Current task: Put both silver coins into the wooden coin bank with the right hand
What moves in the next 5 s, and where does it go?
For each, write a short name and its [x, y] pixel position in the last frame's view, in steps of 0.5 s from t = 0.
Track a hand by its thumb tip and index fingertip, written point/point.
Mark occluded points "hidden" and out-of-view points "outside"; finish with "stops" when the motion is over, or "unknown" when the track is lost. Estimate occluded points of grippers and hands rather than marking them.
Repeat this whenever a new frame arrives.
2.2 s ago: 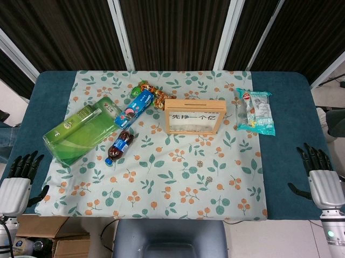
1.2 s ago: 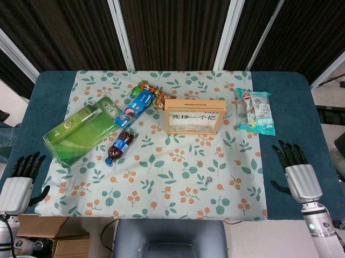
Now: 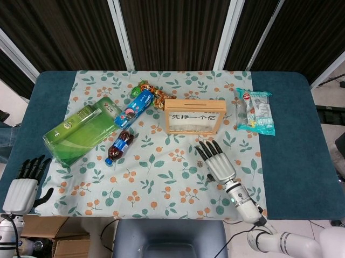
silver coin: [200, 164] [200, 164] [200, 164] [200, 164] [200, 164] [201, 165] [201, 167] [201, 168] [200, 168] [201, 159] [202, 145]
right robot hand: [208, 175]/[196, 147] [204, 176]/[197, 156] [203, 172]/[197, 158] [203, 170]/[199, 161] [203, 169]/[199, 162] [203, 169]/[200, 162] [202, 169]/[200, 163] [201, 170]/[199, 164] [200, 169]/[199, 165] [201, 160]/[200, 157] [203, 146]/[203, 142]

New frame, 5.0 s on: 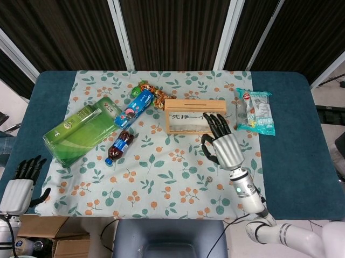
silver coin: [202, 145] [204, 110] [198, 104] [197, 105] hidden hidden hidden hidden hidden hidden hidden
right robot hand: [203, 146]/[203, 142] [204, 111]/[205, 108] [198, 105]/[199, 101] [198, 106]/[198, 101] [206, 123]/[203, 106] [223, 158]/[217, 133] [231, 184]/[224, 162] [219, 186]/[213, 170] [214, 186]/[209, 177] stops

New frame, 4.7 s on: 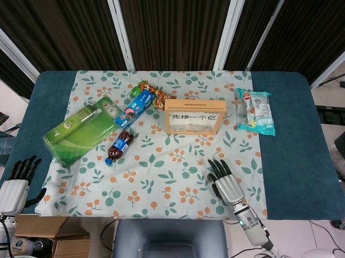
silver coin: [210, 179] [210, 180] [211, 181] [212, 182] [213, 181] [213, 181] [216, 169] [219, 142] [212, 112] [199, 104] [195, 104]
left robot hand: [45, 188]/[41, 159] [45, 188]/[42, 159] [46, 189]/[44, 159] [48, 188]/[45, 159] [49, 188]/[46, 159] [50, 188]/[47, 159] [50, 188]/[47, 159] [51, 188]/[48, 159] [50, 188]/[48, 158] [48, 187]/[45, 157] [48, 186]/[45, 156]
right robot hand: [213, 184]/[209, 177] [212, 183]/[209, 178] [212, 183]/[210, 179] [212, 184]/[211, 179] [213, 183]/[212, 178] [213, 183]/[213, 179] [217, 170]/[217, 167] [220, 143]/[221, 141] [212, 113]/[213, 111] [199, 105]/[201, 102] [196, 105]/[197, 102]

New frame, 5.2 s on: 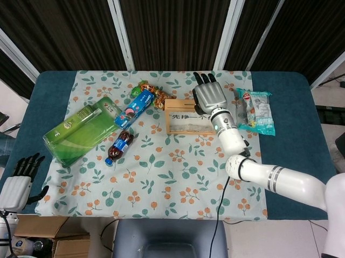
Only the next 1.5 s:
right robot hand: [196, 106]/[196, 103] [194, 107]/[195, 104] [197, 106]/[190, 77] [269, 152]/[273, 118]

